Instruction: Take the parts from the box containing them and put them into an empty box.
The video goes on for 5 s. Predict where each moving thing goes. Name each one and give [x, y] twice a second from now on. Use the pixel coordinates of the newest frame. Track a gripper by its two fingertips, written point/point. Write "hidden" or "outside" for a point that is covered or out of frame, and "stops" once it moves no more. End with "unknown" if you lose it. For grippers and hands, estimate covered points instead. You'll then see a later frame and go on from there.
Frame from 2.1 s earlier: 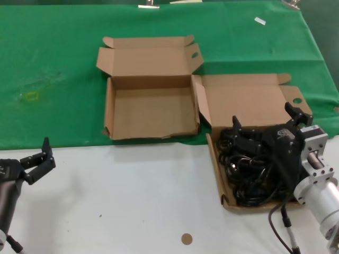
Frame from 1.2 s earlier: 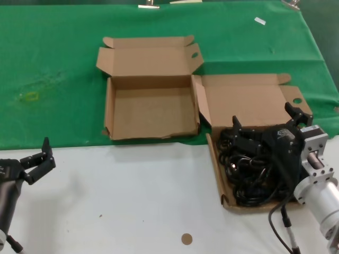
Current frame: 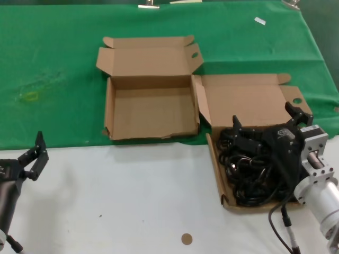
bundled black power cord: [266, 164] [266, 164] [266, 164] [266, 164] [266, 164] [266, 164] [266, 164] [266, 164] [266, 163] [266, 162] [255, 143]
robot's left gripper: outside/[42, 135] [8, 133]/[32, 132] [16, 132]/[25, 131] [18, 131]/[22, 131] stops
robot's right gripper: [237, 119]/[287, 106] [238, 119]/[289, 103] [242, 127]/[288, 102] [248, 148]/[282, 107] [271, 169]/[283, 114] [296, 180]/[292, 124] [290, 182]/[282, 133] [281, 180]/[272, 142] [273, 174]/[269, 157] [271, 166]/[269, 158] [264, 147]/[263, 140]

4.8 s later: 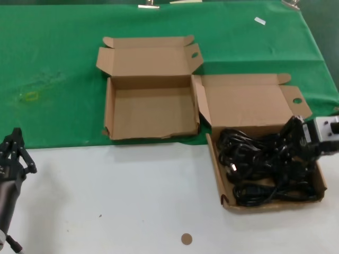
bundled black power cord: [263, 155] [238, 120] [191, 103] [151, 91] [145, 98] [141, 104] [142, 106] stops
robot's left gripper: [18, 131]/[22, 131] [18, 131]/[22, 131] [18, 131]/[22, 131] [18, 131]/[22, 131] [18, 131]/[22, 131] [18, 131]/[22, 131] [17, 132]/[24, 131] [11, 133]/[30, 132] outside/[39, 134] outside/[46, 137] outside/[48, 138]
robot's right gripper: [268, 157]/[267, 150] [245, 124]/[244, 118] [196, 104]/[195, 98] [158, 93]/[157, 87] [152, 87]/[152, 81] [154, 89]/[153, 76] [150, 98]/[148, 72] [138, 112]/[147, 70] [143, 115]/[167, 74] [167, 115]/[203, 83] [206, 117]/[251, 97]

